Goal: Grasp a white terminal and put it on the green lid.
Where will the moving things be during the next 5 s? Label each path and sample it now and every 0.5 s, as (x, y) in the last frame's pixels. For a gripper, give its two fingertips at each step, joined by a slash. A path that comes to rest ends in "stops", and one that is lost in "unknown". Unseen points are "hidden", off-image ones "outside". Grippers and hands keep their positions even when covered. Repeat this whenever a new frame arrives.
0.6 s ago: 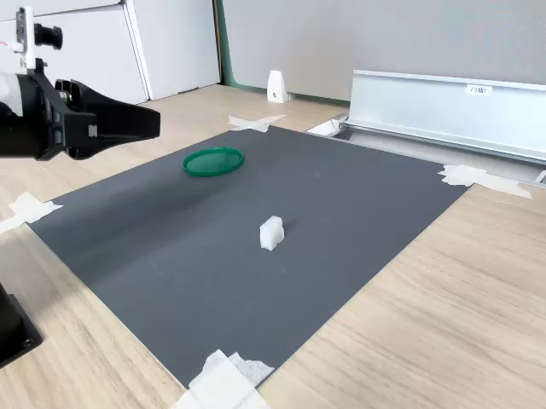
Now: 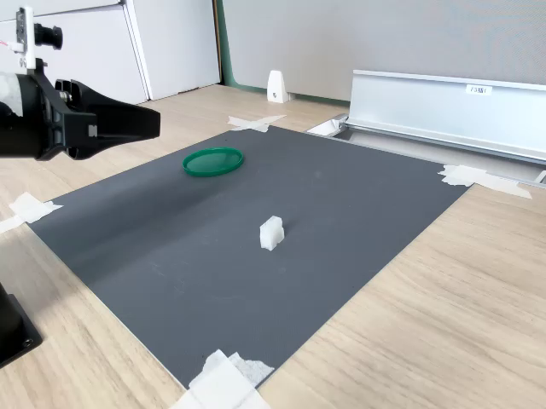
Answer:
gripper: (151, 124)/(151, 124) (151, 124)/(151, 124) (151, 124)/(151, 124) (150, 123)/(150, 123) (143, 81)/(143, 81) (131, 108)/(131, 108) (143, 134)/(146, 135) (147, 137)/(206, 144) (171, 142)/(233, 147) (213, 182)/(278, 195) (231, 212)/(294, 229)

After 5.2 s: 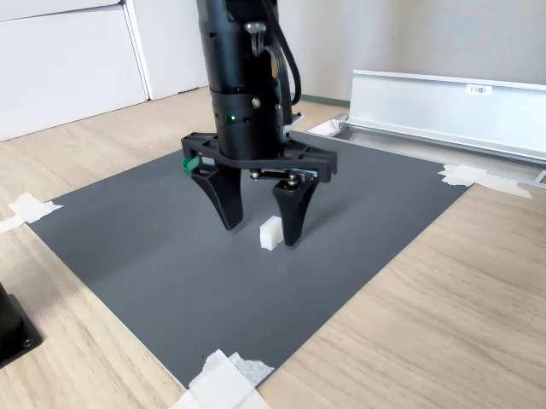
white terminal block: (271, 233) (271, 233) (266, 231) (235, 168) (220, 132) (225, 142) (231, 151) (220, 155) stops
gripper: (234, 220)/(296, 240) (240, 221)/(291, 238) (263, 230)/(271, 233) (233, 158)/(241, 159) (205, 123)/(212, 124) (207, 148)/(223, 149) (191, 146)/(241, 150) (194, 147)/(220, 149) (228, 81)/(228, 81) (251, 21)/(251, 21) outside

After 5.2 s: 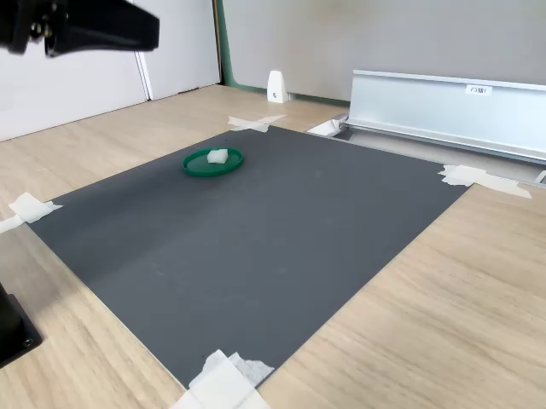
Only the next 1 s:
gripper: (153, 30)/(153, 30) (146, 120)/(146, 120) (148, 132)/(148, 132)

